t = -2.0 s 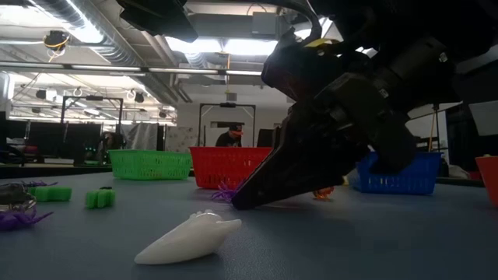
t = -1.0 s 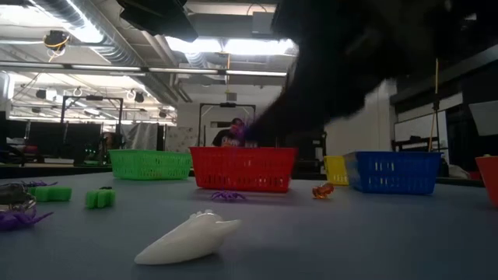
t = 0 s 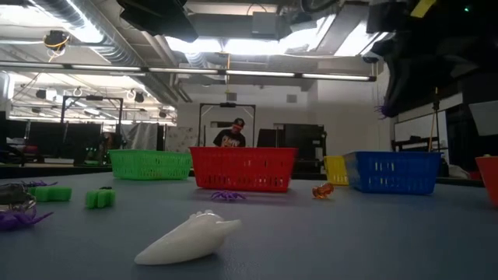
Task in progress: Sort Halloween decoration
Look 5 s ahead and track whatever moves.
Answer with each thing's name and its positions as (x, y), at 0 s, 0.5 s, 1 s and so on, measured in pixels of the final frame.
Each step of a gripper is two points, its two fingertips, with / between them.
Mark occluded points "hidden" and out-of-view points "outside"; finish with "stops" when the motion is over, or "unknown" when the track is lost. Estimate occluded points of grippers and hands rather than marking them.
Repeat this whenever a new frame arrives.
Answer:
robot's left gripper: (196, 36)/(169, 5) (196, 36)/(169, 5) (196, 36)/(169, 5) (186, 37)/(160, 4) (106, 60)/(78, 41) (42, 137)/(16, 141) (46, 167)/(33, 166) (46, 173)/(45, 171) (64, 154)/(64, 147) (56, 170)/(61, 158) (37, 186)/(41, 176)
robot's right gripper: (385, 114)/(384, 113) (387, 115)/(386, 114) (395, 119)/(387, 114) (399, 122)/(384, 113) (400, 122)/(385, 114) (396, 121)/(382, 113) (390, 118)/(377, 111) stops

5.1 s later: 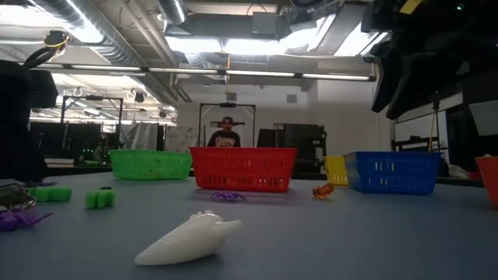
purple toy spider: (37, 186) (38, 186) (40, 186) (48, 183) (87, 169) (110, 185) (110, 185) (110, 185) (113, 184) stops
robot's left gripper: (38, 186)/(42, 177) (36, 188)/(37, 180) (34, 188)/(35, 183) (32, 188)/(32, 185) (31, 187)/(31, 186) (47, 173)/(46, 171) (123, 134)/(124, 125) (122, 167)/(122, 165) (114, 189)/(113, 191) stops

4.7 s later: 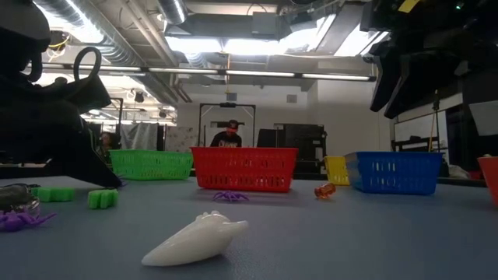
purple toy spider: (116, 183) (116, 182) (117, 180) (146, 140) hidden hidden hidden hidden hidden hidden hidden
robot's left gripper: (114, 189)/(114, 191) (114, 189)/(114, 191) (115, 190)/(115, 190) (133, 169)/(133, 169) (226, 43)/(226, 43) (343, 12)/(344, 12) (392, 83)/(393, 83) (393, 121)/(398, 120) (386, 124)/(403, 121) (387, 116)/(410, 110) (366, 84)/(383, 76)
robot's right gripper: (384, 115)/(372, 109) (384, 115)/(372, 109) (384, 115)/(372, 109) (382, 114)/(370, 109) (341, 44)/(335, 51) outside outside outside outside outside outside

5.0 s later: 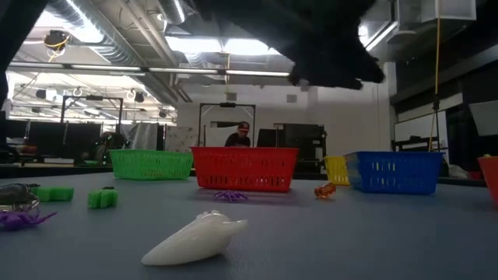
green foam toy: (101, 198) (101, 198) (101, 198) (101, 198) (99, 199) (94, 200) (92, 201) (106, 197) (182, 166) (296, 98) (330, 51)
robot's left gripper: (366, 84)/(383, 76) (256, 101)/(247, 88) (119, 154)/(63, 145) (121, 198)/(64, 204) (119, 203)/(64, 208) (102, 205)/(71, 208) (96, 206)/(77, 207) (88, 207)/(77, 208) (156, 176)/(149, 176) (287, 107)/(288, 108) (323, 61)/(326, 60)
robot's right gripper: outside outside outside outside outside outside outside outside outside (367, 7)/(363, 32) (336, 26)/(345, 60)

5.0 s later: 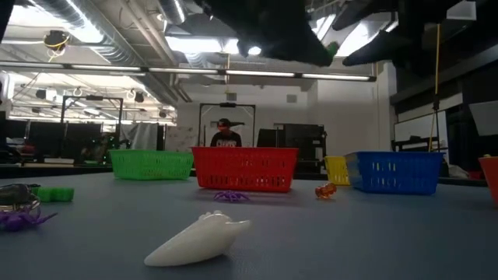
green foam toy: (330, 51) (334, 43) (336, 40) (337, 40) (357, 26) (409, 47) hidden hidden hidden hidden hidden
robot's left gripper: (323, 61)/(326, 60) (330, 50)/(333, 49) (330, 49)/(333, 48) (329, 50)/(334, 48) (326, 51)/(340, 45) (325, 51)/(340, 44) (325, 51)/(340, 44) (325, 51)/(340, 44) (325, 51)/(340, 45) (325, 40)/(340, 31) outside
robot's right gripper: (336, 26)/(345, 60) (326, 22)/(335, 54) (329, 34)/(331, 44) (329, 37)/(331, 42) (341, 22)/(342, 28) (402, 31)/(401, 38) outside outside outside/(494, 109) (476, 67)/(462, 94) (433, 63)/(422, 87)

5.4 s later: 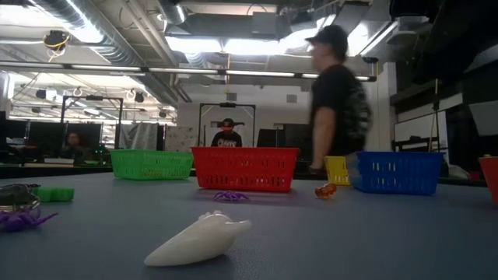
purple toy spider: (18, 220) (18, 220) (18, 220) (19, 221) (13, 224) (40, 217) (76, 206) (186, 162) (345, 94) (369, 50) (366, 97)
robot's left gripper: outside outside (30, 206)/outside (25, 207)/outside (6, 232)/outside (5, 236)/outside (43, 207)/(22, 211) (194, 166)/(187, 166) (337, 92)/(338, 91) (365, 49)/(368, 48) (364, 91)/(367, 91)
robot's right gripper: (425, 53)/(414, 79) (424, 53)/(414, 79) (424, 53)/(414, 79) (424, 53)/(414, 79) (424, 53)/(414, 79) (424, 53)/(414, 79) (424, 53)/(414, 79) (426, 53)/(416, 79) (415, 29)/(405, 61) outside outside

